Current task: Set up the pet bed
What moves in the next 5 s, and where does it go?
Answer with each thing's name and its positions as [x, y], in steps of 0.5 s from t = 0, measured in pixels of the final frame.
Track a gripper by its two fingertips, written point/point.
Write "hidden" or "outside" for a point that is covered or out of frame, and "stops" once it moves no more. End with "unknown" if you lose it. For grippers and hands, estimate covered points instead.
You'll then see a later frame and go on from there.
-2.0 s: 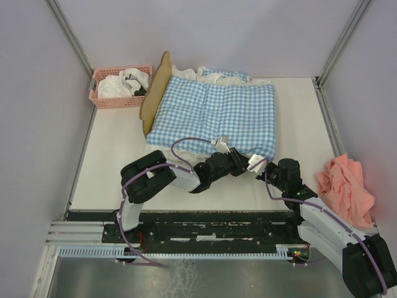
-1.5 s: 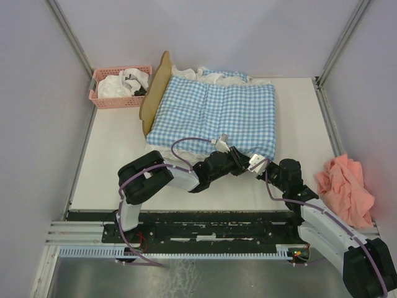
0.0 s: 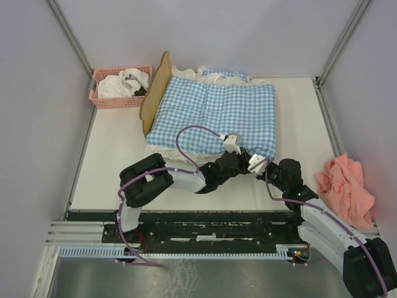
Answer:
robot's right gripper: [259, 163]/[259, 163] [259, 163]/[259, 163] [261, 164]/[261, 164] [260, 164]/[260, 164] [260, 164]/[260, 164] [260, 164]/[260, 164] [264, 163]/[265, 161] [267, 161]/[269, 159] [262, 167]/[264, 166] [258, 167]/[263, 166] [258, 166]/[263, 167]

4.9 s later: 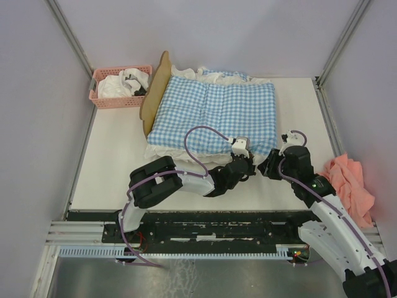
robot's left gripper: [257, 158]/[257, 158] [256, 159]/[256, 159] [257, 159]/[257, 159] [257, 159]/[257, 159] [257, 159]/[257, 159] [255, 158]/[255, 158] [241, 158]/[241, 158] [244, 168]/[249, 171] [258, 168]/[263, 175] [255, 164]/[261, 171] [248, 165]/[248, 165]
robot's right gripper: [258, 166]/[263, 167] [263, 168]/[270, 170] [259, 172]/[266, 176] [258, 168]/[263, 170] [259, 167]/[262, 169] [266, 169]/[266, 169] [270, 167]/[270, 167] [265, 165]/[265, 165] [264, 166]/[264, 166] [264, 166]/[264, 166] [270, 166]/[270, 166]

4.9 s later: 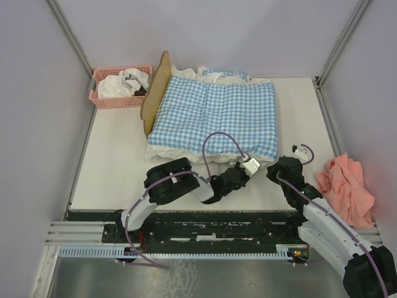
robot's left gripper: [252, 168]/[252, 168] [239, 163]/[239, 163] [235, 160]/[235, 160] [230, 161]/[230, 161] [229, 161]/[229, 161] [212, 162]/[219, 165] [197, 149]/[211, 154] [197, 153]/[208, 157] [181, 157]/[189, 158] [163, 133]/[179, 134] [133, 97]/[151, 96]
robot's right gripper: [269, 168]/[269, 168] [266, 163]/[266, 163] [274, 164]/[274, 164] [274, 163]/[274, 163] [273, 163]/[273, 163] [277, 157]/[287, 163] [256, 163]/[267, 171] [261, 168]/[262, 169] [269, 172]/[269, 172] [269, 158]/[283, 164] [264, 158]/[283, 163]

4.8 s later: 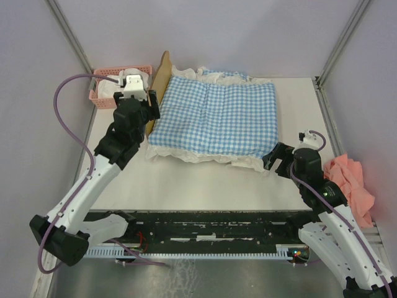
blue gingham mattress with white frill: [214, 119] [211, 127] [208, 135] [205, 143] [205, 142] [206, 142] [208, 140] [211, 136] stops
wooden pet bed frame: [207, 112] [205, 121] [202, 129] [199, 138] [200, 137] [201, 137] [203, 135] [205, 131] stops
small blue gingham pillow: [223, 83] [223, 83] [223, 83] [223, 83] [223, 83] [223, 83] [230, 81] [252, 70] [251, 61] [226, 72] [193, 82]
robot's left gripper: [134, 102]/[154, 100] [144, 104]/[153, 104] [143, 124]/[144, 124] [133, 139]/[133, 140] [134, 138]/[135, 138] [137, 135]/[138, 135] [138, 135]/[138, 135] [140, 130]/[141, 130] [137, 121]/[149, 118] [148, 124]/[161, 122] [132, 119]/[147, 115]
robot's right gripper: [264, 157]/[283, 163] [264, 158]/[283, 163] [270, 157]/[290, 163] [258, 122]/[279, 126] [247, 80]/[262, 83] [243, 83]/[255, 89] [242, 82]/[242, 82] [268, 62]/[268, 62] [286, 31]/[286, 31] [246, 61]/[246, 61] [208, 80]/[208, 80]

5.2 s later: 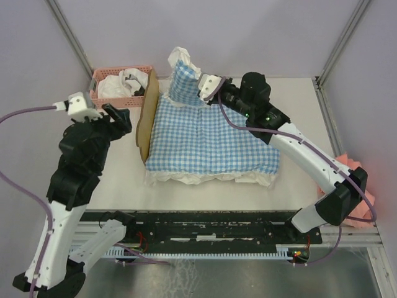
small blue gingham pillow: [185, 80] [173, 80] [164, 84] [170, 103] [174, 112] [174, 114] [174, 117] [173, 119] [172, 120] stops
robot's left gripper: [110, 115]/[127, 109] [91, 120]/[109, 112] [94, 125]/[112, 118] [96, 127]/[114, 120] [119, 132]/[135, 127] [125, 132]/[140, 128] stops
robot's right gripper: [199, 78]/[199, 78] [163, 108]/[163, 108] [167, 70]/[167, 70] [169, 118]/[169, 118] [180, 130]/[180, 116] [179, 118]/[193, 113] [175, 128]/[187, 124] [181, 131]/[181, 131] [177, 133]/[177, 133] stops

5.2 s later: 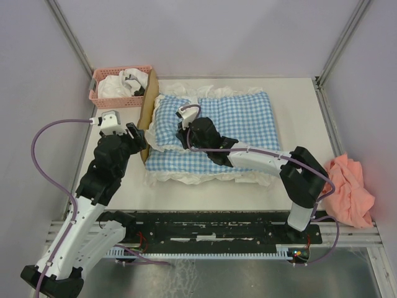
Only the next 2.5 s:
robot's left gripper: [127, 134]/[142, 130] [127, 135]/[148, 131] [129, 136]/[151, 134] [136, 149]/[156, 149] [132, 149]/[152, 148] [127, 143]/[148, 142]
robot's right gripper: [178, 133]/[178, 133] [177, 136]/[195, 126] [221, 136]/[243, 130] [235, 149]/[257, 147] [236, 150]/[257, 149] [241, 142]/[263, 140]

